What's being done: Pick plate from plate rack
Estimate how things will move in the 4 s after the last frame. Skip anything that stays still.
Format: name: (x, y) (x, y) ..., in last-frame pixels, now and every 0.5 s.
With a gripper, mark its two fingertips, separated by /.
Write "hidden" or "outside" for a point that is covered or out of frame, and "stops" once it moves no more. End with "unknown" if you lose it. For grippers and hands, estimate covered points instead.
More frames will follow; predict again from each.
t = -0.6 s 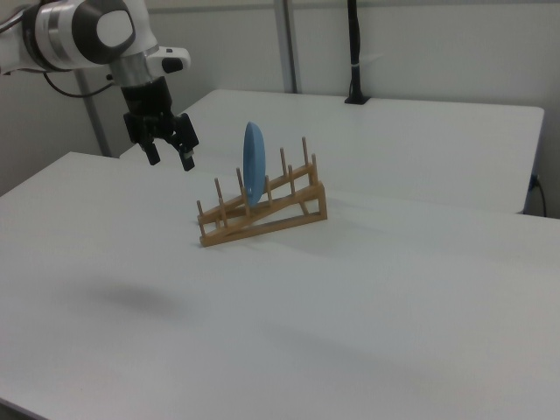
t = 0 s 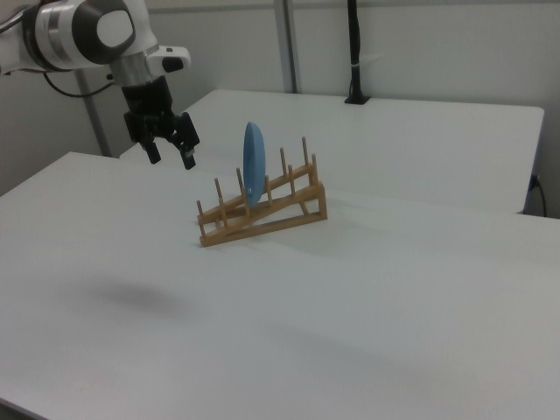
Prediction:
blue plate: (254, 165) (254, 165) (254, 165) (254, 152) (251, 143) (247, 135) (225, 171) (192, 235) (201, 299)
gripper: (191, 167)/(159, 162) (236, 145)/(206, 142) (263, 150)/(248, 150) (262, 148)/(260, 148) (267, 144)/(265, 144) (267, 125)/(266, 125) (250, 157)/(249, 157) (235, 225)/(233, 225) (251, 300)/(249, 300)

